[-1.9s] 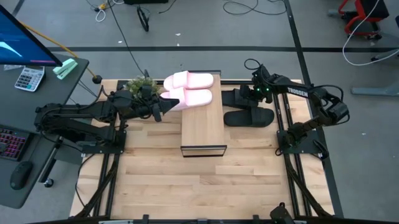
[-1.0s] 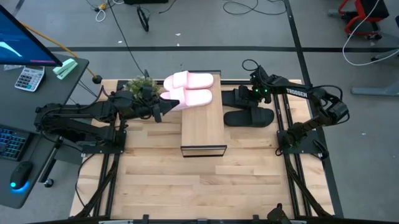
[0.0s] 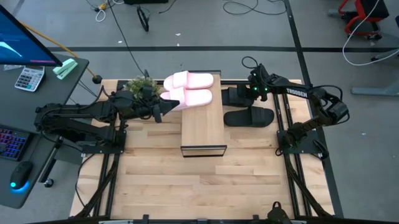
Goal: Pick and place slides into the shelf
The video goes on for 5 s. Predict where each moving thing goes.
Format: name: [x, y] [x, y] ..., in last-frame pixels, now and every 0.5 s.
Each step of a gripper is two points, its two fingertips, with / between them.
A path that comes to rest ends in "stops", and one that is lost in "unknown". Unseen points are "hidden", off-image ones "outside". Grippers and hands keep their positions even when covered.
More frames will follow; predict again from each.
black slide sandal: [229, 98] [228, 97] [228, 97] [228, 97] [228, 97] [228, 97] [228, 97] [228, 97] [233, 96] [239, 94] [236, 91]
robot's right gripper: [238, 96]/[242, 97] [240, 96]/[240, 96] [242, 93]/[242, 93] [240, 103]/[244, 103] [233, 101]/[244, 104] [231, 98]/[242, 101] [235, 96]/[245, 99] [229, 96]/[239, 99] [232, 99]/[235, 99] [248, 92]/[249, 92] [258, 83]/[259, 83]

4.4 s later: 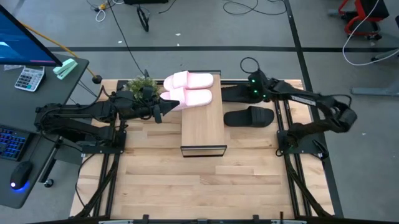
black slide sandal: [240, 94] [237, 92] [234, 90] [228, 92] [213, 112] [208, 113] stops
robot's right gripper: [244, 93]/[245, 94] [257, 84]/[257, 84] [250, 78]/[251, 78] [239, 93]/[239, 93] [221, 112]/[221, 112] [217, 112]/[217, 112] stops

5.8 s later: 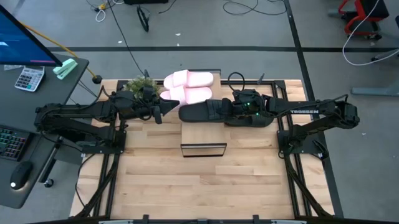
robot's right gripper: [216, 110]/[217, 110] [216, 110]/[217, 110] [215, 111]/[217, 112] [217, 112]/[220, 114] [224, 111]/[228, 113] [248, 110]/[253, 112] [262, 114]/[269, 115] [262, 111]/[270, 112] [262, 110]/[270, 111] [258, 116]/[265, 118] [261, 116]/[268, 117]

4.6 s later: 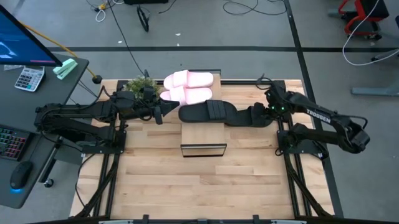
black slide sandal: [248, 118] [247, 118] [245, 118] [244, 117] [243, 117] [241, 116] [247, 104] [249, 93] [246, 84] [243, 76] [229, 97]
robot's right gripper: [258, 116]/[265, 118] [261, 116]/[268, 117] [255, 117]/[262, 119] [254, 115]/[260, 117] [252, 114]/[258, 117] [251, 116]/[254, 117] [254, 106]/[254, 106] [258, 89]/[258, 89] [264, 68]/[264, 68] [260, 74]/[260, 74] [246, 94]/[246, 94]

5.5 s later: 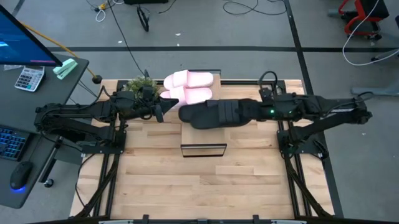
black slide sandal: [222, 115] [216, 124] [213, 128] [214, 128] [212, 127] [213, 125] [214, 127] [214, 131] stops
robot's right gripper: [236, 111]/[237, 111] [228, 117]/[228, 118] [225, 121]/[225, 121] [226, 124]/[226, 124] [224, 122]/[225, 123] [230, 121]/[230, 121] [231, 125]/[231, 125] [230, 130]/[230, 130] stops

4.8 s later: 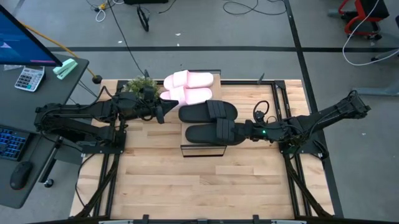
robot's left gripper: [178, 102]/[178, 102] [178, 102]/[178, 102] [178, 101]/[178, 101] [179, 101]/[179, 102] [183, 104]/[184, 105] [183, 104]/[184, 104] [183, 104]/[184, 104] [183, 103]/[184, 103] [183, 103]/[184, 103] [185, 115]/[185, 115] [180, 120]/[180, 120]
robot's right gripper: [232, 130]/[232, 130] [232, 129]/[232, 129] [234, 135]/[234, 135] [231, 136]/[231, 136] [230, 133]/[230, 133] [228, 132]/[228, 132] [228, 134]/[229, 134] [229, 133]/[230, 134] [242, 128]/[243, 129] [248, 124]/[248, 124] [256, 121]/[256, 121]

